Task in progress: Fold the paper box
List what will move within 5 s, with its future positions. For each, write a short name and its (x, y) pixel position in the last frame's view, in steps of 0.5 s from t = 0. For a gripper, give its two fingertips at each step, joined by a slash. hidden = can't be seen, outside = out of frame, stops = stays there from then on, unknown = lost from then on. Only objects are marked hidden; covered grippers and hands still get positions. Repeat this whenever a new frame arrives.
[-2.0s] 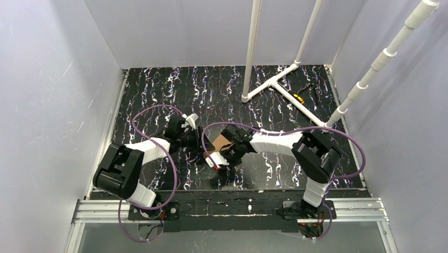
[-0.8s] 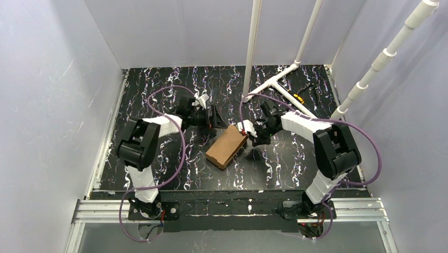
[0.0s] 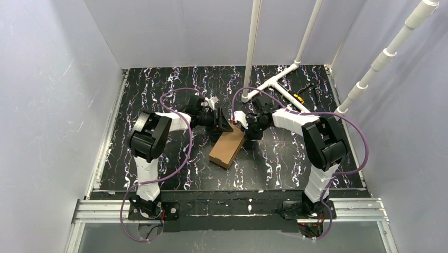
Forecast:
brown cardboard box: (227, 146) (227, 146) (227, 145) (227, 143) (227, 143) (227, 143) (227, 143) (228, 143) (231, 143) (235, 143) (238, 144)
robot's left gripper: (227, 133)/(233, 131) (214, 126)/(222, 123) (217, 149)/(222, 148) (205, 140)/(218, 138) (201, 146)/(213, 144) (206, 145)/(218, 142) (212, 146)/(221, 144) (211, 143)/(223, 140) (211, 147)/(221, 142) (217, 150)/(226, 144) (222, 149)/(232, 143)
robot's right gripper: (247, 139)/(247, 139) (251, 153)/(251, 153) (237, 159)/(237, 159) (250, 151)/(249, 146) (243, 145)/(252, 135) (235, 134)/(244, 134) (234, 138)/(241, 138) (236, 138)/(240, 138) (241, 137)/(244, 137) (243, 137)/(245, 137) (246, 136)/(248, 137)

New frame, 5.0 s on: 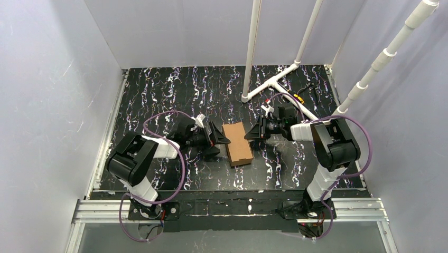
brown cardboard box: (238, 144) (239, 144) (239, 144) (231, 140) (222, 135) (203, 126) (193, 125) (198, 130) (206, 135) (211, 139) (211, 139)
robot's left gripper: (220, 149)/(230, 143) (225, 149)/(234, 141) (231, 147)/(238, 140) (233, 146)/(237, 142) (222, 143)/(226, 140) (192, 118)/(200, 119) (190, 120)/(196, 125) (195, 125)/(206, 133) (204, 134)/(219, 139) (189, 123)/(204, 122) (162, 119)/(178, 115)
robot's right gripper: (246, 136)/(247, 137) (247, 136)/(248, 137) (247, 136)/(248, 137) (246, 136)/(250, 138) (248, 131)/(255, 128) (256, 132)/(264, 122) (258, 130)/(266, 121) (258, 130)/(266, 121) (258, 132)/(266, 122) (273, 128)/(285, 114) (297, 93)/(319, 84)

